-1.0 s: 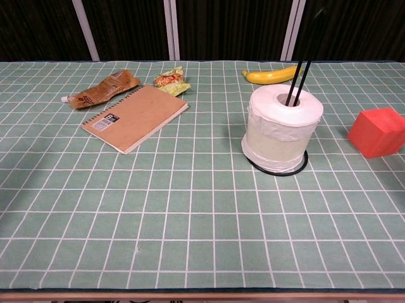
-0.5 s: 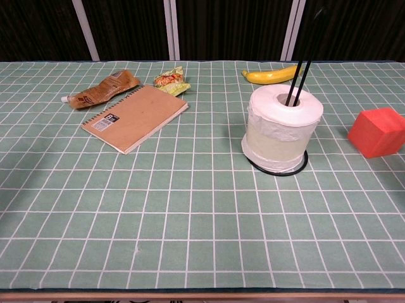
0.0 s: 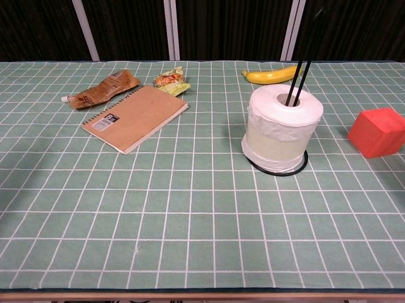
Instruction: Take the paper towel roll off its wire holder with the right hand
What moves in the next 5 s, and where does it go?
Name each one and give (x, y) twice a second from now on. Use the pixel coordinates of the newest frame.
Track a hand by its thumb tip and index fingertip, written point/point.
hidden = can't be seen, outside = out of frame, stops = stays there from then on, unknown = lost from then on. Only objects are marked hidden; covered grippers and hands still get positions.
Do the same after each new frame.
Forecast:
white paper towel roll: (280, 129) (280, 129) (280, 129) (280, 129) (280, 129) (273, 127) (272, 123) (276, 92) (318, 0) hidden (404, 23)
black wire holder: (289, 112) (289, 112) (289, 112) (289, 112) (289, 112) (281, 111) (277, 108) (275, 107) (277, 98) stops
red cube: (378, 132) (378, 132) (367, 129) (377, 124) (382, 122) stops
right robot hand: outside outside (342, 143)/(347, 91) (311, 145)/(319, 99) (289, 143)/(299, 102) (271, 140)/(283, 103) (268, 131)/(280, 97) (273, 102)/(287, 67) outside outside outside

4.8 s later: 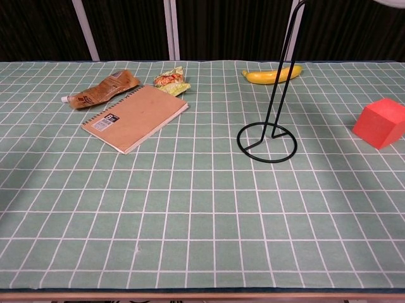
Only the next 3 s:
white paper towel roll: (404, 0) (402, 57) (346, 126) (301, 149) (264, 171) (260, 182) (267, 184)
right robot hand: outside outside (364, 141)/(375, 90) (311, 168)/(318, 113) (268, 191)/(272, 132) (270, 194)/(263, 126) outside

